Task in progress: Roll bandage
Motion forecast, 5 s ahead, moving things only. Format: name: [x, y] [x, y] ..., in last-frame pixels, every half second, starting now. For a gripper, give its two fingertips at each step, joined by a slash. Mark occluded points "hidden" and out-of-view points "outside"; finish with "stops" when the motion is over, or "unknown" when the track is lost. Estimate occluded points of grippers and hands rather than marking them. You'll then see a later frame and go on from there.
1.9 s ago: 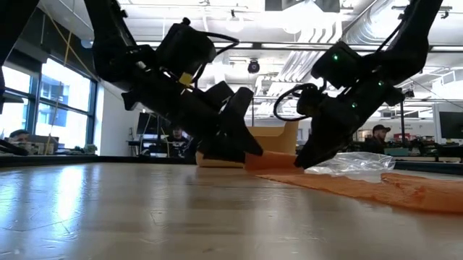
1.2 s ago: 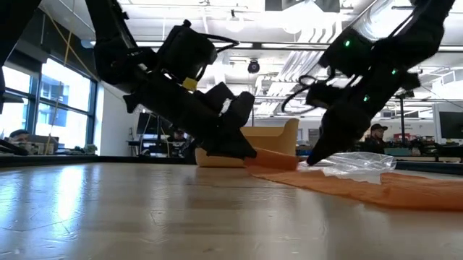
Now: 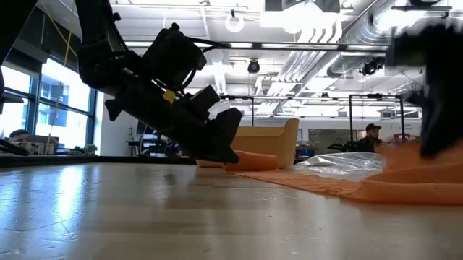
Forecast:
orange elastic bandage: [369, 177] [383, 182] [340, 76] [354, 83] [321, 83] [327, 88] [358, 96] [363, 108] [326, 126] [283, 142] [239, 147]
robot's left gripper: [233, 160]/[234, 160] [239, 158]/[240, 158] [240, 157]/[240, 157] [259, 130]/[259, 130] [232, 141]/[232, 141] outside outside outside outside [222, 13]/[222, 13] [209, 77]/[209, 77]
robot's right gripper: [422, 163]/[422, 163] outside outside outside outside outside [323, 78]/[322, 78] [367, 14]/[353, 24] outside outside [360, 138]/[319, 128]

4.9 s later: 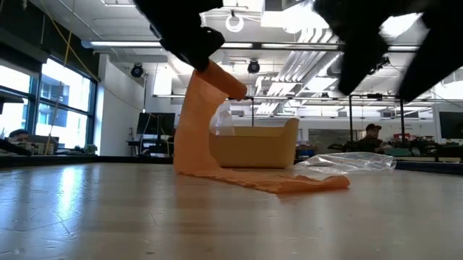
orange elastic bandage: [228, 144] [284, 156] [301, 110] [263, 40] [252, 33] [275, 16] [293, 13] [284, 61] [273, 94] [271, 95] [278, 97]
robot's left gripper: [210, 71]/[210, 71] [207, 69]/[207, 69] [194, 57]/[194, 57] [198, 77]/[198, 77] [176, 53]/[176, 53] outside outside outside outside outside outside
robot's right gripper: [397, 100]/[343, 95] [313, 196]/[302, 190] outside outside outside outside [269, 19]/[269, 19] [291, 139]/[291, 139] [292, 93]/[288, 95] outside outside

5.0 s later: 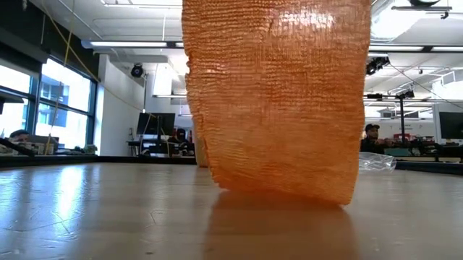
orange elastic bandage: [278, 97] [279, 97] [271, 97] [280, 97] [290, 96] [297, 96] [296, 96] [296, 95] [299, 94] [302, 96] [303, 97]

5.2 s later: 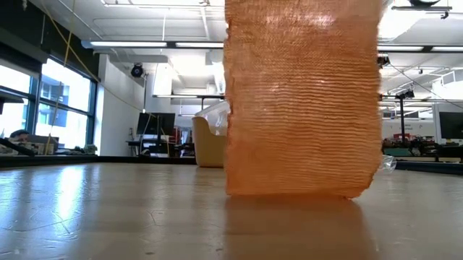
orange elastic bandage: [302, 97] [305, 97] [310, 96] [314, 95] [301, 95] [285, 88] [414, 68] [313, 153] [281, 176] [287, 171] [291, 117]
robot's left gripper: outside outside outside outside outside outside outside [262, 17]/[263, 17] [228, 68]/[228, 68] [219, 70]/[220, 69] [219, 79]/[219, 79]
robot's right gripper: outside outside outside outside outside outside outside outside [444, 232]/[359, 212] [426, 239]/[420, 237] outside

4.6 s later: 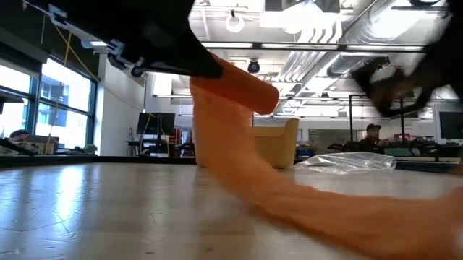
orange elastic bandage: [289, 170] [292, 104] [301, 51] [322, 14] [329, 16] [351, 57] [334, 145] [295, 160] [302, 162] [341, 44] [333, 13]
robot's left gripper: [217, 69]/[218, 69] [222, 82]/[223, 82] [230, 30]/[230, 28] outside outside outside [276, 50]/[277, 49] [269, 82]/[270, 82] [260, 88]/[261, 87] [254, 60]/[255, 59] outside
robot's right gripper: outside outside outside [309, 39]/[309, 39] [320, 36]/[319, 37] outside outside [405, 148]/[354, 143] [369, 245]/[365, 244] outside outside

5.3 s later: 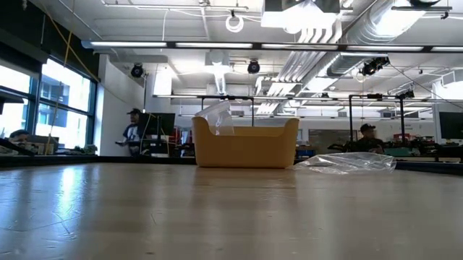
orange elastic bandage: hidden [365, 2] hidden hidden hidden hidden [347, 23] [349, 47] [310, 162] [290, 161] [279, 149]
robot's left gripper: outside outside outside outside outside outside outside outside [295, 140]/[296, 139] [272, 155]/[272, 155] [267, 116]/[268, 116]
robot's right gripper: outside outside outside outside outside [441, 50]/[424, 59] outside/[412, 58] outside outside/[435, 124] [319, 187]/[310, 177] [325, 196]/[324, 195]

